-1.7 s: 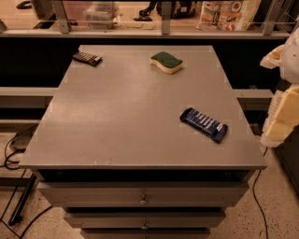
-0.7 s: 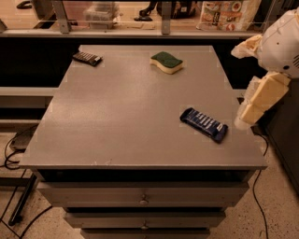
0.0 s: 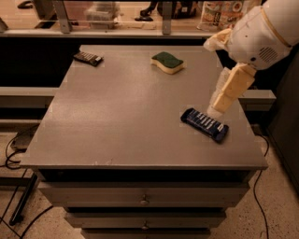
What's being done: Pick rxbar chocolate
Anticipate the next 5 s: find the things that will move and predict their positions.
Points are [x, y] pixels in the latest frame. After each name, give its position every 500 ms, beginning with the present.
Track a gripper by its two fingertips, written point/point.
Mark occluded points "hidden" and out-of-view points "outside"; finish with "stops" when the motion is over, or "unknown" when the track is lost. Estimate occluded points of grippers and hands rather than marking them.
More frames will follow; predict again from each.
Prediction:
robot gripper: [212, 114]/[205, 45] [210, 114]/[205, 45] [194, 106]/[198, 41] [171, 93]/[186, 34] [149, 79]/[169, 25] [141, 78]/[161, 26] [120, 77]/[141, 31] [99, 77]/[118, 33] [91, 76]/[110, 34] [87, 74]/[108, 34] [83, 72]/[105, 35]

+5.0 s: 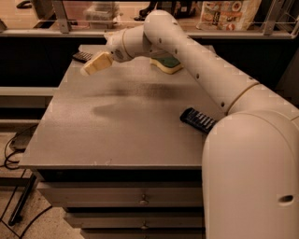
robot gripper: [83, 72]/[105, 35] [81, 71]/[103, 37] [78, 70]/[102, 39] [75, 70]/[100, 41] [72, 70]/[98, 43] [72, 71]/[98, 44] [72, 71]/[97, 46] [72, 72]/[97, 48] [72, 74]/[96, 50] [74, 70]/[91, 52] [75, 67]/[86, 54]

